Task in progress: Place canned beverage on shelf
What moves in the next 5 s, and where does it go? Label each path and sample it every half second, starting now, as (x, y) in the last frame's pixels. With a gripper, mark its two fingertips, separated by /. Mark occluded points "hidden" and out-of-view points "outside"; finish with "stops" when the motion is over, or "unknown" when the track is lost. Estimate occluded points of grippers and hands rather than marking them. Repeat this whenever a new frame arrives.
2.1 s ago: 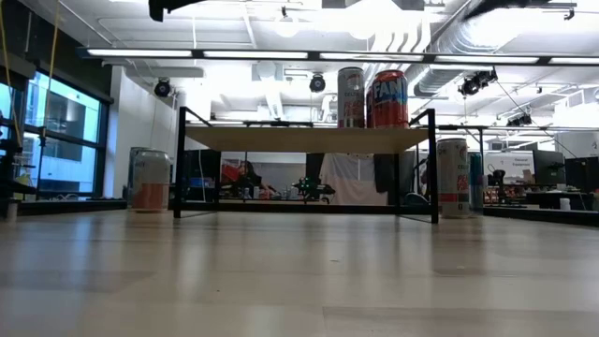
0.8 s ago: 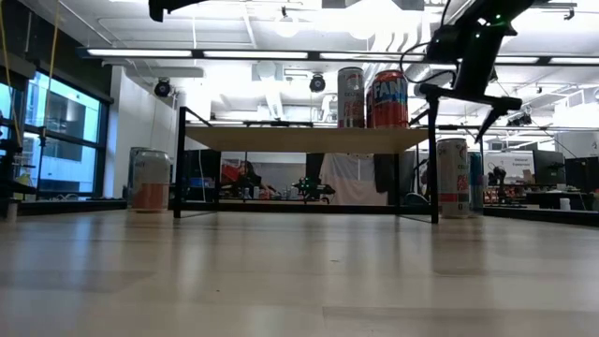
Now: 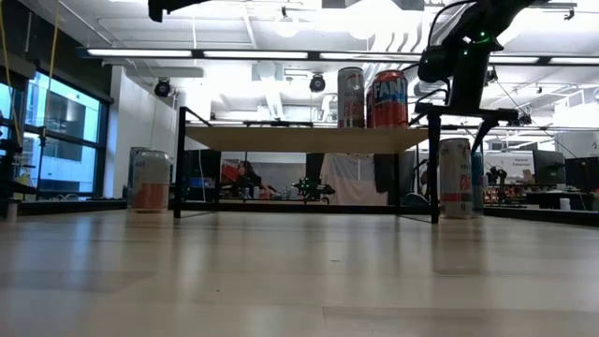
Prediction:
tall white Celsius can: (455, 178) (468, 167) (476, 102) (506, 37) (344, 6) (294, 0) (289, 0) (281, 0) (272, 0) (269, 0) (245, 0)
robot's left gripper: outside outside outside outside outside outside outside (271, 4)/outside (295, 13)/outside (299, 5)/outside (291, 28)/(287, 0)
robot's right gripper: (440, 152)/(470, 156) (451, 133)/(478, 138) (492, 60)/(518, 75) outside/(497, 25) outside outside outside outside outside outside outside

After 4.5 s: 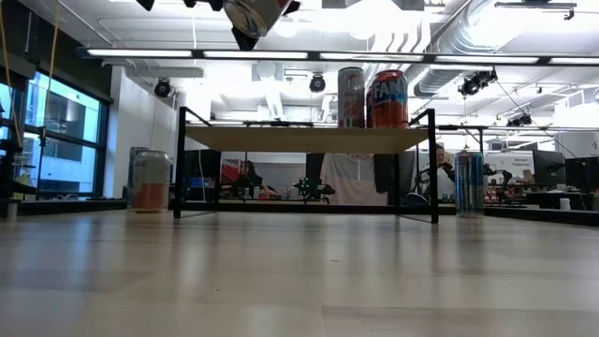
tall white Celsius can: (269, 0) (245, 0) (226, 1) (231, 10) (256, 29) (264, 23) (270, 19) (294, 23) (300, 38) (280, 64) (274, 85)
robot's left gripper: (299, 5)/outside (291, 28)/(287, 0) outside (234, 54)/(242, 39) (255, 52)/(269, 46) (267, 37)/(280, 28) (276, 33)/(289, 21) (268, 40)/(287, 26) (216, 25)/(228, 1) (189, 10)/outside (194, 16)/outside
robot's right gripper: outside outside outside outside/(314, 33) outside/(297, 11) outside/(296, 22) outside/(287, 17) outside/(289, 14) outside/(301, 11) (268, 42)/(286, 58) (258, 58)/(277, 73)

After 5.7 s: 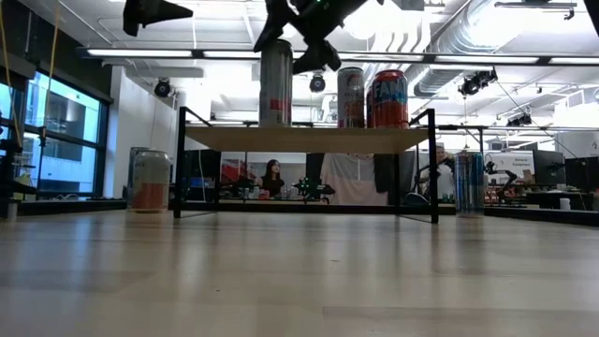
robot's right gripper: (257, 51)/(285, 73) (281, 24)/(307, 48) (288, 17)/(322, 39) (258, 45)/(299, 61) (259, 57)/(299, 67) (257, 66)/(295, 77) (256, 72)/(279, 75) (256, 53)/(268, 68) (262, 52)/(272, 66) (263, 58)/(278, 76) (269, 60)/(285, 77)

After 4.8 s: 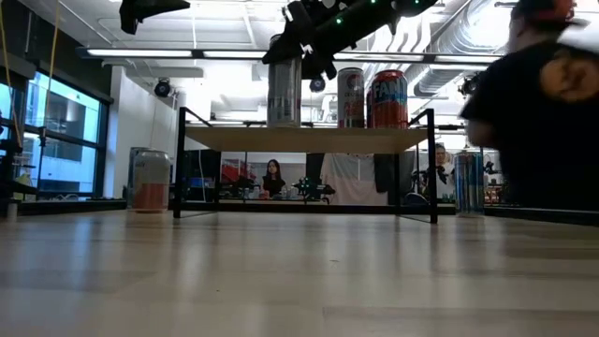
tall white Celsius can: (285, 82) (290, 83) (295, 84) (296, 84) (296, 84) (296, 84) (296, 84) (296, 84) (296, 84) (299, 83) (300, 81)
robot's left gripper: (192, 5)/outside (192, 5)/outside (192, 5)/outside (192, 5)/outside (191, 7)/outside (188, 12)/outside (186, 19)/outside (184, 21)/(192, 3) (184, 21)/(192, 4) (183, 22)/(192, 6) (181, 28)/(190, 13)
robot's right gripper: (265, 62)/(281, 78) (282, 47)/(297, 67) (296, 30)/(310, 51) (318, 9)/(331, 34) outside/(347, 25) (264, 53)/(311, 69) (265, 73)/(310, 84) (268, 72)/(309, 78) (278, 82)/(316, 84) (287, 91)/(314, 91) (287, 77)/(309, 74)

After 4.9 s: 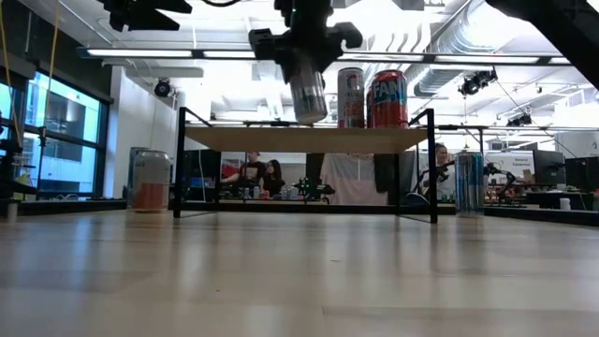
tall white Celsius can: (303, 81) (292, 81) (311, 71) (330, 49) (323, 66) (322, 80) (321, 84) stops
robot's left gripper: (181, 28)/(190, 13) (181, 28)/(190, 13) (180, 29)/(190, 13) (178, 31)/(190, 15) (178, 31)/(189, 16) (178, 31)/(189, 16) (178, 31)/(189, 16) (178, 31)/(189, 16) (178, 30)/(189, 17) (178, 30)/(189, 15) (198, 4)/outside
robot's right gripper: (291, 80)/(314, 77) (271, 82)/(291, 79) (289, 78)/(302, 75) (316, 30)/(330, 43) (303, 62)/(319, 71) (304, 77)/(321, 83) (301, 74)/(322, 82) (299, 65)/(320, 74) (298, 51)/(322, 62) (298, 10)/(324, 24) outside

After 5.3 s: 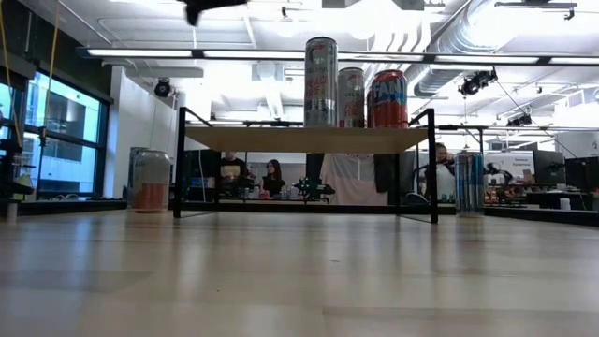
tall white Celsius can: (321, 85) (321, 85) (321, 85) (330, 88) (341, 91) (350, 94) stops
robot's left gripper: (250, 3)/(250, 2) (289, 68)/(289, 68) (302, 96)/(302, 96) (320, 105)/(320, 105) (340, 108)/(340, 108) (340, 109)/(340, 109) (330, 107)/(330, 107) (333, 101)/(333, 101) (337, 97)/(337, 97) (338, 97)/(338, 97) outside
robot's right gripper: outside (419, 3)/(420, 4) (470, 33)/(470, 33) (465, 34)/(465, 34) (462, 33)/(462, 33) (460, 32)/(460, 32) (458, 31)/(458, 31) (457, 31)/(457, 31) (456, 30)/(456, 30) (456, 30)/(456, 30) (450, 25)/(450, 25)

